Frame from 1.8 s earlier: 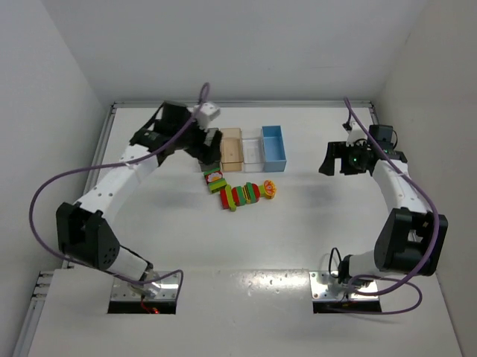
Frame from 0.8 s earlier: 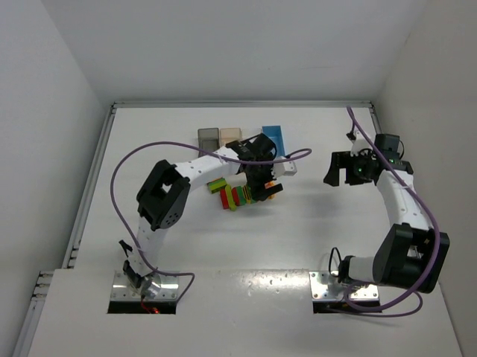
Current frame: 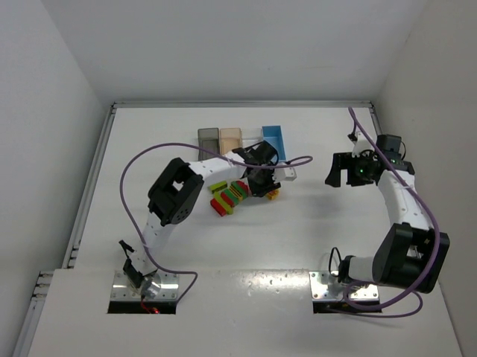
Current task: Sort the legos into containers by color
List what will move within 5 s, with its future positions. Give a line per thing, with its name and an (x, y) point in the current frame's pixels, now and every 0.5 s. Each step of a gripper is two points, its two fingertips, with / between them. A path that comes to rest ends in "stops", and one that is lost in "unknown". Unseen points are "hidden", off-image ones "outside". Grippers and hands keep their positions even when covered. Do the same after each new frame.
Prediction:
round yellow lego with orange print: (272, 192) (274, 196) (282, 202) (285, 202) (290, 195) (295, 180) (290, 150) (270, 125) (254, 134) (254, 142) (253, 152)
small lime green lego: hidden hidden hidden hidden hidden hidden (245, 164) (227, 132) hidden (233, 153) (234, 155)
robot's left gripper: (261, 189)/(263, 197) (259, 198)/(262, 205) (273, 201)/(275, 209) (272, 199)/(275, 208) (277, 194)/(280, 203) (275, 192)/(279, 200) (228, 158)/(235, 163) (220, 135)/(227, 138) (226, 138)/(233, 141) (229, 143)/(236, 146) (225, 141)/(241, 148)
robot's right gripper: (326, 181)/(347, 179) (314, 191)/(330, 191) (296, 189)/(305, 193) (289, 198)/(297, 201) (286, 196)/(290, 200) (289, 189)/(291, 192) (291, 156)/(294, 155) (266, 127)/(271, 125) (252, 137)/(257, 135) (253, 142)/(258, 141) (249, 145)/(259, 141)

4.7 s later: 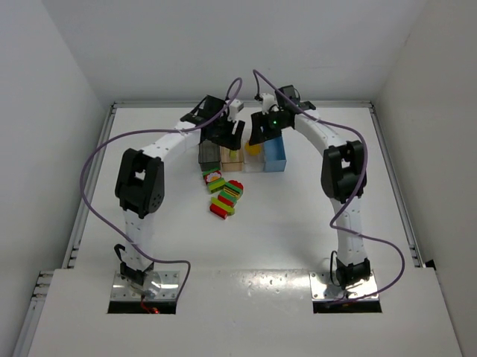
red curved lego: (236, 184) (236, 184) (236, 184) (236, 184) (236, 184) (236, 184) (236, 184) (242, 191) (259, 196) (266, 197) (269, 196)
dark green square lego: (238, 191) (238, 191) (238, 191) (238, 191) hidden hidden hidden hidden (262, 204) hidden hidden
red, lime and green lego stack: (223, 205) (223, 205) (223, 205) (223, 205) (223, 205) (223, 205) (223, 205) (226, 211) (238, 213) (244, 213) (247, 211)
robot's left gripper: (225, 141)/(240, 147) (215, 141)/(233, 149) (201, 188)/(216, 199) (215, 196)/(231, 207) (221, 189)/(239, 200) (221, 191)/(239, 202) (222, 196)/(237, 204) (229, 201)/(241, 211) (242, 197)/(253, 212) (246, 197)/(256, 213) (250, 195)/(260, 211)
robot's right gripper: (250, 144)/(260, 141) (256, 143)/(267, 138) (277, 177)/(287, 169) (285, 177)/(296, 169) (288, 176)/(299, 168) (290, 175)/(301, 168) (291, 175)/(301, 168) (288, 178)/(299, 172) (275, 191)/(281, 189) (272, 193)/(275, 193) (269, 194)/(273, 194)

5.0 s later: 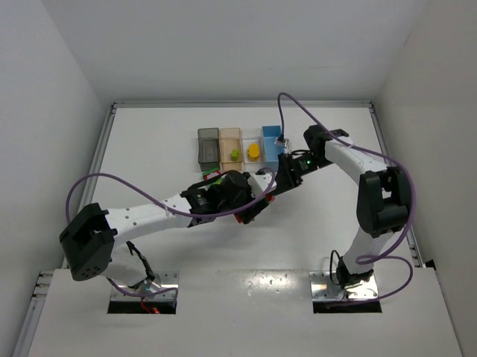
red curved lego: (269, 196) (273, 188) (276, 178) (282, 180) (285, 184) (280, 178) (276, 176) (286, 166) (297, 156) (300, 151) (252, 140)
dark green square lego: hidden hidden (274, 184) (279, 188) (282, 192) (276, 185) (272, 183) (271, 187) (268, 178) (264, 156) (219, 133)
dark green square lego: hidden hidden (269, 175) (274, 178) (277, 182) (272, 174) (268, 172) (266, 176) (263, 168) (258, 146) (213, 124)
yellow lego with black stripes: hidden hidden (267, 181) (272, 185) (274, 189) (269, 181) (265, 180) (263, 184) (260, 176) (256, 154) (213, 133)
red, lime and green lego stack: (247, 211) (245, 212) (240, 214) (237, 221) (238, 228) stops
robot's left gripper: (250, 195)/(260, 211) (251, 193)/(261, 210) (244, 197)/(254, 214) (236, 200)/(248, 216) (235, 195)/(248, 207) (255, 174)/(258, 181) (259, 172)/(262, 178) (263, 173)/(265, 176) (258, 171)/(261, 174) (251, 149)/(256, 152) (204, 127)/(212, 130)
robot's right gripper: (269, 194)/(273, 194) (266, 195)/(268, 196) (276, 182)/(277, 182) (282, 184)/(283, 183) (284, 188)/(284, 186) (280, 180)/(278, 179) (274, 182)/(272, 180) (279, 175)/(277, 174) (298, 163)/(297, 162) (298, 154)/(298, 152) (251, 144)/(253, 144)

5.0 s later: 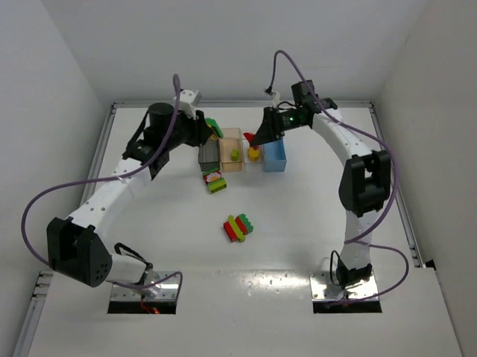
red curved lego: (250, 139) (250, 130) (264, 129) (270, 143) (272, 152) stops
dark green square lego: (218, 132) (195, 138) (195, 140) (198, 141) (211, 141) (225, 145) (230, 146) (231, 148) stops
dark green square lego: (211, 123) (190, 130) (190, 132) (193, 132) (204, 132) (218, 137) (222, 138) (224, 139) stops
yellow lego with black stripes: (212, 132) (190, 138) (190, 140) (193, 141) (205, 141) (219, 146) (224, 147) (225, 148) stops
robot's left gripper: (203, 127)/(211, 130) (181, 134)/(189, 136) (181, 136)/(190, 138) (186, 137)/(194, 138) (197, 137)/(205, 139) (214, 142)/(220, 143) (218, 143)/(223, 144) (219, 144)/(224, 145) stops
robot's right gripper: (251, 144)/(253, 144) (248, 135)/(253, 134) (261, 133)/(267, 132) (268, 145)/(278, 144) (263, 142)/(277, 139) (236, 142)/(245, 133) (235, 149)/(245, 137) (234, 150)/(244, 138) (233, 152)/(241, 141) (232, 153)/(238, 143) (233, 153)/(238, 146)

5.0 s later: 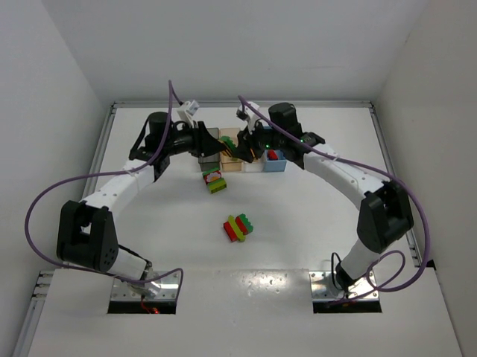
dark green square lego: (233, 148) (236, 164) (246, 179) (258, 185) (262, 187) (262, 187) (263, 192) (265, 202) stops
dark green square lego: (226, 141) (228, 149) (230, 158) (230, 161) (231, 162) (236, 167) (248, 176) (256, 179) stops
yellow lego with black stripes: (227, 150) (228, 158) (228, 167) (229, 171) (232, 175) (232, 176) (231, 175) (232, 160) (242, 135) (244, 143) (227, 144)
robot's left gripper: (221, 146)/(226, 147) (223, 150)/(228, 151) (223, 163)/(228, 164) (223, 166)/(227, 167) (226, 168)/(231, 170) (227, 169)/(232, 171) (229, 174)/(233, 175) (221, 143)/(228, 144) (241, 129)/(247, 131) (243, 132)/(256, 137) (228, 113)/(244, 118)
robot's right gripper: (232, 154)/(238, 146) (236, 150)/(238, 147) (238, 158)/(244, 150) (233, 171)/(241, 156) (231, 167)/(239, 155) (233, 167)/(241, 156) (241, 168)/(250, 157) (252, 166)/(262, 153) (275, 154)/(288, 145) (277, 168)/(289, 157) (265, 208)/(269, 193)

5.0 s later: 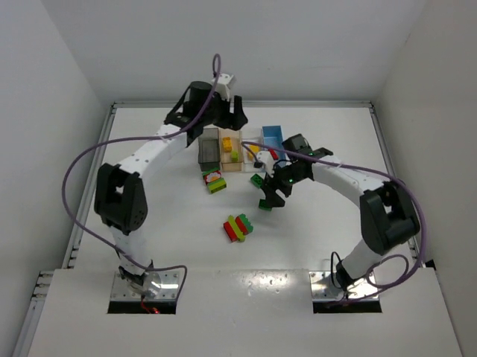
dark green square lego: (265, 205) (265, 205) (265, 205) (263, 200) (225, 137) (217, 137) (212, 144) (209, 148) stops
robot's left gripper: (231, 115)/(247, 120) (206, 119)/(223, 124) (204, 122)/(221, 126) (187, 117)/(205, 120) (157, 123)/(175, 121) (156, 126)/(174, 124) (162, 128)/(179, 127) (224, 126)/(232, 129) (236, 131)/(243, 132) (228, 135)/(238, 135) (226, 144)/(236, 144)
robot's right gripper: (266, 206)/(270, 191) (264, 209)/(267, 194) (264, 211)/(267, 198) (264, 202)/(266, 197) (226, 140)/(229, 135) (209, 141)/(213, 137) (200, 149)/(208, 140) (266, 110)/(279, 102) (292, 128)/(307, 122) (300, 125)/(315, 119) (301, 126)/(316, 121)

